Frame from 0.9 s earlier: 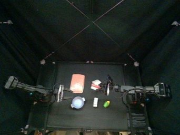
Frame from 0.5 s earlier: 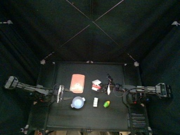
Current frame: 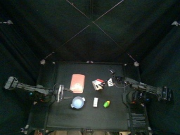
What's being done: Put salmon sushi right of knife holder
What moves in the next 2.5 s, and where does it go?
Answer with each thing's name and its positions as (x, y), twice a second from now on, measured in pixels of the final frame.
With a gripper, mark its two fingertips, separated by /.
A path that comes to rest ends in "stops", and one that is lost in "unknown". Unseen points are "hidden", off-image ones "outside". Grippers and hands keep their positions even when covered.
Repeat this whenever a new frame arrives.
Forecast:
salmon sushi: (100, 81) (105, 83) (110, 84) (112, 85) (111, 85) (110, 86)
robot's left gripper: (72, 91)/(71, 98) (72, 87)/(72, 94) (72, 86)/(72, 93) stops
robot's right gripper: (101, 83)/(104, 82) (110, 82)/(114, 82) (111, 86)/(115, 86) (110, 87)/(114, 87) (108, 87)/(113, 87) (107, 87)/(112, 88)

